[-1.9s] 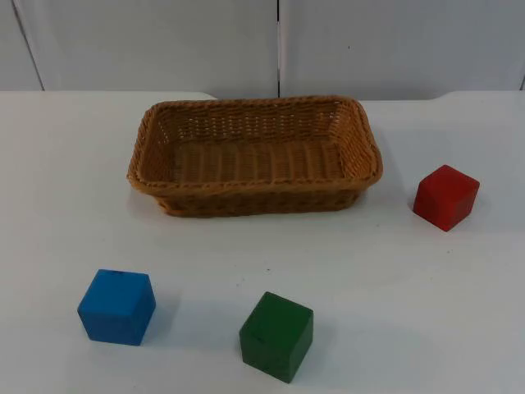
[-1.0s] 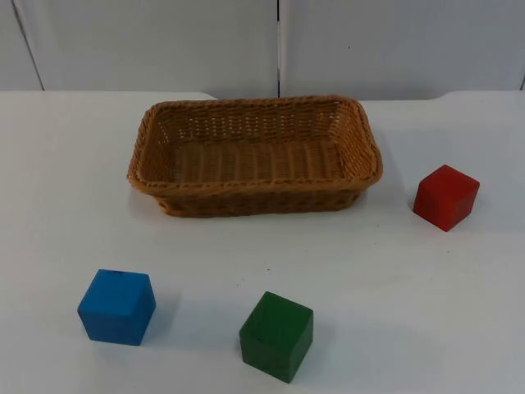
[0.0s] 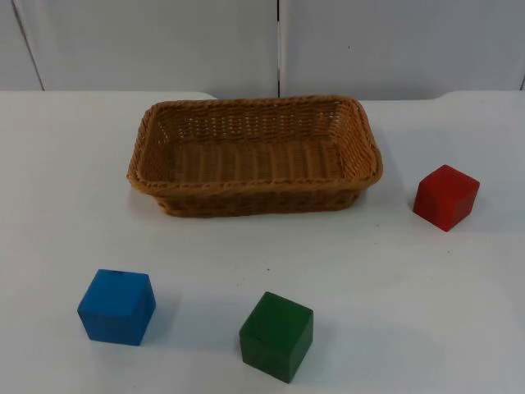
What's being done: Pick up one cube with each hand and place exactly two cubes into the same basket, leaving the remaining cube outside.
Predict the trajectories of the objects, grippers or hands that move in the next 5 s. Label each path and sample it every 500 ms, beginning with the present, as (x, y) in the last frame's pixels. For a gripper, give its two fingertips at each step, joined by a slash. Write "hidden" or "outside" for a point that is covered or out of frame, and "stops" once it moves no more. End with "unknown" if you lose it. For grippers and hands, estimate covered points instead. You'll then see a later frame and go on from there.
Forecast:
robot's left gripper: outside outside outside outside outside outside/(16, 132) outside/(58, 166) (39, 225)/(120, 224) (62, 253)/(139, 256) (67, 287)/(142, 291) (68, 309)/(142, 314)
robot's right gripper: outside outside outside outside outside outside outside (484, 164)/outside (456, 166)/(505, 141) (446, 188)/(492, 161) (438, 214)/(482, 188)

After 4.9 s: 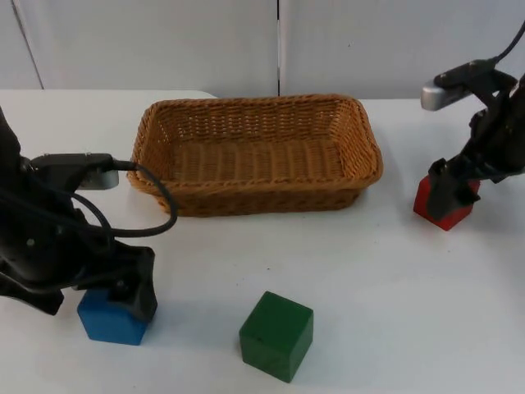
blue cube: (117, 307) (117, 307) (106, 294) (92, 233) (82, 169) (79, 146) (104, 110) (169, 103) (208, 124) (214, 142) (219, 154)
red cube: (446, 198) (446, 198) (460, 148) (477, 85) (480, 51) (467, 51) (391, 68) (331, 92) (309, 118) (303, 133) (299, 142)
robot's left gripper: (68, 308)/(142, 313) (69, 313)/(142, 317) (85, 329)/(125, 331) (82, 247)/(124, 248) (67, 179)/(111, 181) (66, 165)/(110, 168) (81, 116)/(124, 118) (171, 107)/(204, 110) (200, 134)/(229, 137) (193, 139)/(222, 143) (189, 137)/(222, 141)
robot's right gripper: (440, 210)/(484, 183) (437, 218)/(478, 193) (449, 190)/(473, 176) (473, 97)/(502, 81) (476, 71)/(507, 58) (464, 68)/(496, 57) (383, 93)/(411, 81) (313, 99)/(340, 90) (297, 133)/(324, 126) (295, 146)/(321, 139) (294, 146)/(321, 139)

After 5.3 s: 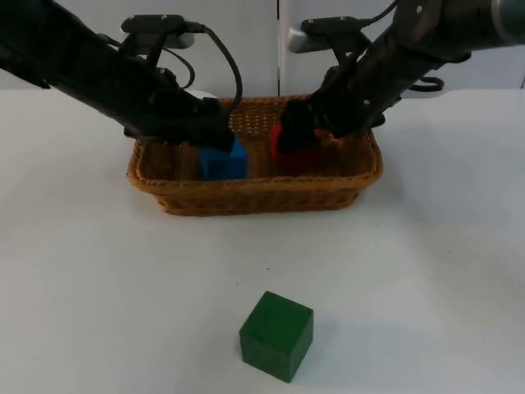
robot's left gripper: (188, 138)/(226, 143) (190, 83)/(230, 87) (168, 2)/(214, 6) outside outside outside outside outside outside outside outside
robot's right gripper: (287, 146)/(326, 136) (290, 63)/(332, 54) outside outside outside outside outside outside outside outside outside

